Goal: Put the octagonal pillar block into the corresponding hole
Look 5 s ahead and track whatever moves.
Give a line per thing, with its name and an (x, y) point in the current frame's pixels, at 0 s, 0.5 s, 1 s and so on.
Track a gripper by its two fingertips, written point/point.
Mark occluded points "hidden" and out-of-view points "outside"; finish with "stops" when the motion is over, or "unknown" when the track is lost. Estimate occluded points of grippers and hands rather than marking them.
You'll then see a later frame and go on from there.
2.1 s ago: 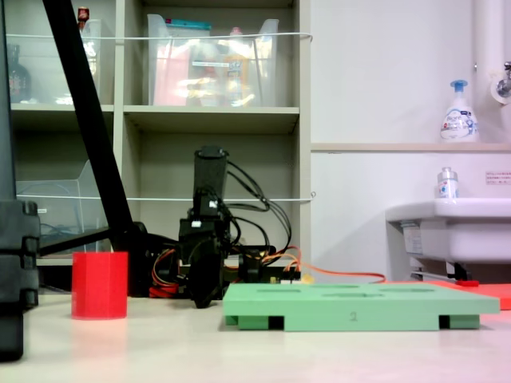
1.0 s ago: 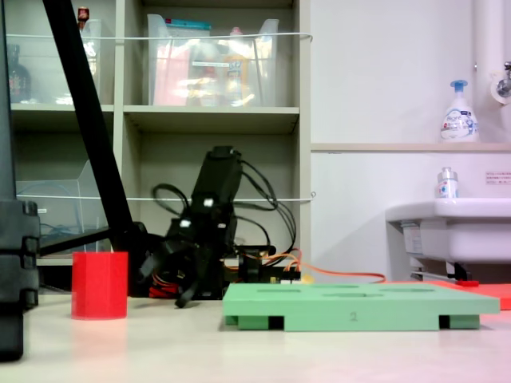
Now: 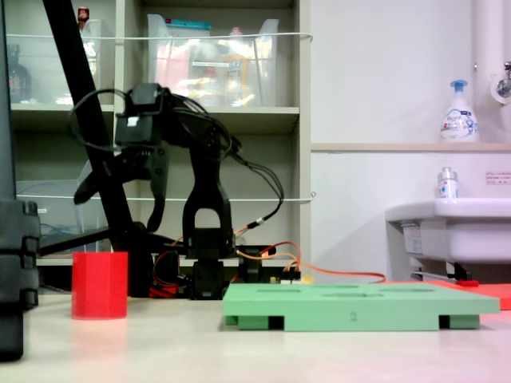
red octagonal pillar block: (100, 286) (100, 286) (100, 286) (101, 284) (120, 277) (210, 251) (299, 225) (330, 247) (370, 253) (402, 259) (403, 261)
black robot gripper: (77, 203)/(151, 231) (56, 221)/(146, 255) (40, 254)/(141, 286) (53, 262)/(138, 283) (83, 264)/(154, 274) (177, 241)/(244, 246) (271, 217)/(333, 218) (301, 240)/(363, 238) (339, 254)/(400, 240) (369, 265)/(430, 244) (368, 266)/(430, 251)

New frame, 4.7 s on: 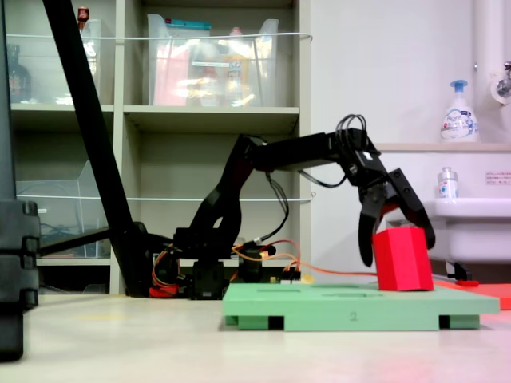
red octagonal pillar block: (402, 260) (403, 262) (404, 262) (406, 262) (403, 256) (404, 258) (406, 262) (406, 267) (408, 282) stops
black robot gripper: (368, 266)/(430, 248) (368, 266)/(430, 252) (369, 266)/(430, 253) (372, 265)/(433, 254) (368, 258)/(430, 249) (370, 259)/(431, 250) (371, 264)/(433, 254) (372, 269)/(435, 259) (373, 278)/(439, 268) (364, 157)/(382, 154) outside

